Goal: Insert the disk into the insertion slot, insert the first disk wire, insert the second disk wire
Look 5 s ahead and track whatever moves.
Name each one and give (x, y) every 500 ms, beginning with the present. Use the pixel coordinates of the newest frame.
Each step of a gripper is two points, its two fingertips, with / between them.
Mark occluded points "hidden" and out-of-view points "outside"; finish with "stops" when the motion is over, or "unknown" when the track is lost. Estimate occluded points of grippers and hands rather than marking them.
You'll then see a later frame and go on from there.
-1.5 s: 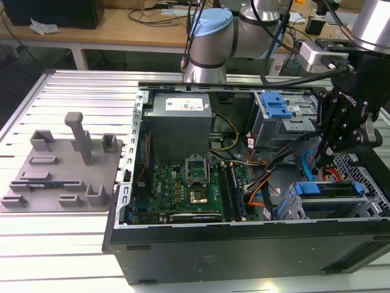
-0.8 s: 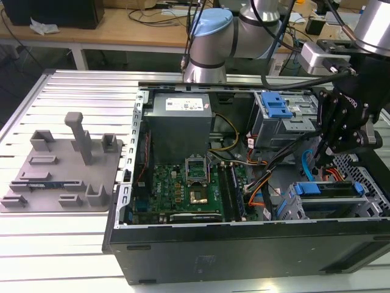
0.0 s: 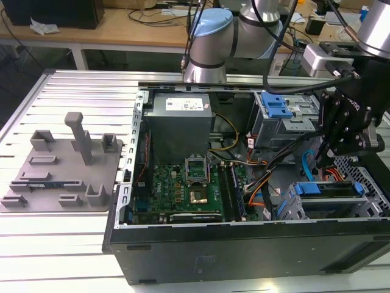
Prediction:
gripper: (323, 160)/(325, 163) (328, 164)/(330, 167) (330, 165)/(332, 168) (331, 167)/(333, 170) (333, 170)/(334, 173) (334, 171)/(335, 175) (333, 172)/(335, 175) (334, 172)/(335, 175) (335, 173)/(336, 176) stops

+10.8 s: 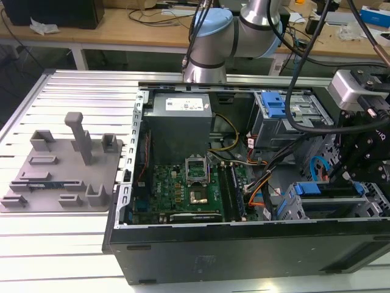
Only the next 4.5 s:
gripper: (338, 178)/(339, 181) (338, 178)/(339, 182) (337, 179)/(338, 183) (336, 180)/(338, 183) (335, 181)/(337, 185) (334, 180)/(338, 187) (338, 174)/(342, 181) (348, 165)/(349, 166) stops

